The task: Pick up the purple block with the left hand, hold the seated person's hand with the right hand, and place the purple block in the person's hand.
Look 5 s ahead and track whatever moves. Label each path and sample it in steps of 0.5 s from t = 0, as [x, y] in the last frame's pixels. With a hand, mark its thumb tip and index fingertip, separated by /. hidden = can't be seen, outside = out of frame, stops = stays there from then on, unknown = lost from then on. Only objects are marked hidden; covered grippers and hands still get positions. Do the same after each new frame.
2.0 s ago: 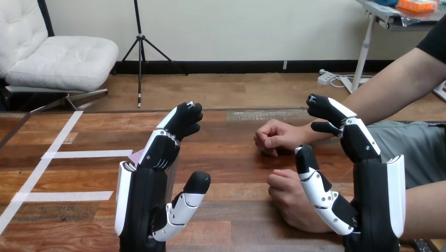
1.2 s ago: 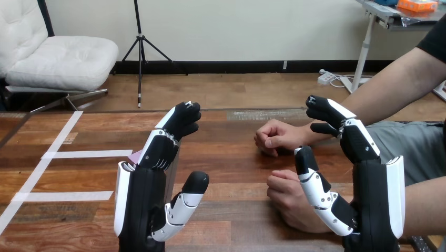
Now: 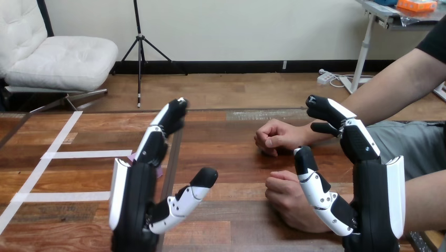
left robot hand: [212, 171]/[185, 101] [208, 171]/[155, 100] [194, 163]/[139, 95] [180, 155]/[123, 90] [165, 147]/[107, 85] [163, 149]/[111, 91] [166, 154]/[117, 100] [171, 159]/[125, 107] [176, 163]/[132, 111] [179, 168]/[136, 118] [180, 172]/[138, 122]

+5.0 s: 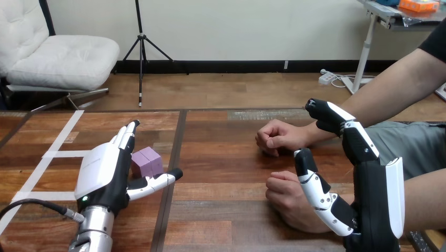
left robot hand: [180, 172]/[138, 122] [178, 171]/[135, 122] [175, 167]/[132, 119] [172, 166]/[129, 119] [169, 166]/[128, 122] [168, 165]/[128, 123] [170, 166]/[131, 124] [172, 166]/[134, 125] [176, 169]/[137, 128] [176, 172]/[139, 131] [175, 171]/[144, 133]

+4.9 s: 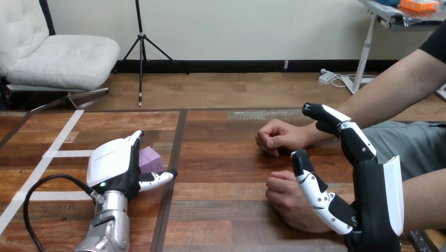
left robot hand: [176, 172]/[143, 133] [172, 168]/[146, 133] [170, 164]/[149, 133] [168, 162]/[151, 135] [166, 161]/[153, 137] [165, 159]/[154, 138] [166, 159]/[155, 137] [167, 158]/[155, 136] [169, 153]/[156, 132] stops

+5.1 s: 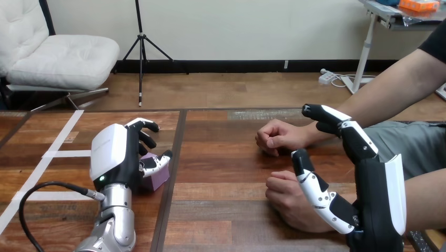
purple block: [152, 171] [149, 166] [140, 161] [139, 162] [139, 162] [142, 162] [144, 164] [146, 168] [147, 172] stops
left robot hand: [169, 152]/[157, 129] [165, 162]/[150, 132] [172, 172]/[142, 132] [171, 177]/[138, 138] [171, 178]/[139, 139] [173, 177]/[143, 139] [174, 174]/[148, 140] [164, 170]/[150, 144] [164, 172]/[149, 146] stops

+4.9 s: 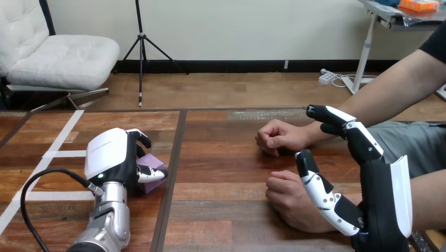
purple block: [149, 173] [149, 173] [153, 173] [164, 167] [173, 156] [177, 150] [179, 154] [181, 157] [184, 157] [186, 157] [187, 156]
left robot hand: [167, 173]/[150, 146] [167, 173]/[151, 146] [172, 172]/[153, 145] [181, 163]/[159, 139] [189, 152]/[164, 127] [193, 147]/[168, 121] [194, 151]/[169, 124] [196, 156]/[170, 127] [198, 156]/[172, 127] [201, 156]/[174, 126] [203, 156]/[176, 125]
right robot hand: [302, 152]/[308, 110] [304, 152]/[308, 110] [307, 151]/[311, 109] [308, 151]/[312, 109] [306, 152]/[312, 109] [304, 161]/[313, 112] [316, 190]/[323, 131] [329, 219]/[333, 150] [343, 236]/[336, 166] [349, 243]/[332, 177] [353, 240]/[330, 180]

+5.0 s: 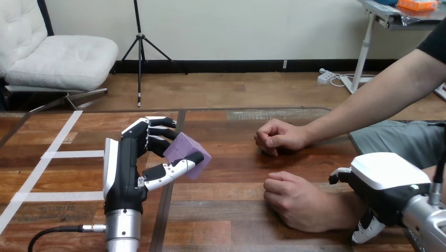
right robot hand: [353, 240]/[330, 180] [350, 242]/[329, 187] [351, 239]/[332, 188] [352, 237]/[334, 189] [351, 235]/[336, 190] [350, 235]/[336, 192] [348, 233]/[335, 191] [344, 230]/[334, 188] [339, 226]/[332, 184] [336, 222]/[329, 181] [333, 219]/[327, 177]
human hand on the right: [269, 175]/[266, 184] [269, 175]/[266, 184] [269, 175]/[266, 185] [268, 175]/[266, 186] [268, 176]/[266, 187] [268, 178]/[266, 188] [267, 178]/[264, 189] [263, 178]/[258, 189] [255, 176]/[246, 187] [252, 167]/[233, 193] [249, 160]/[224, 197]

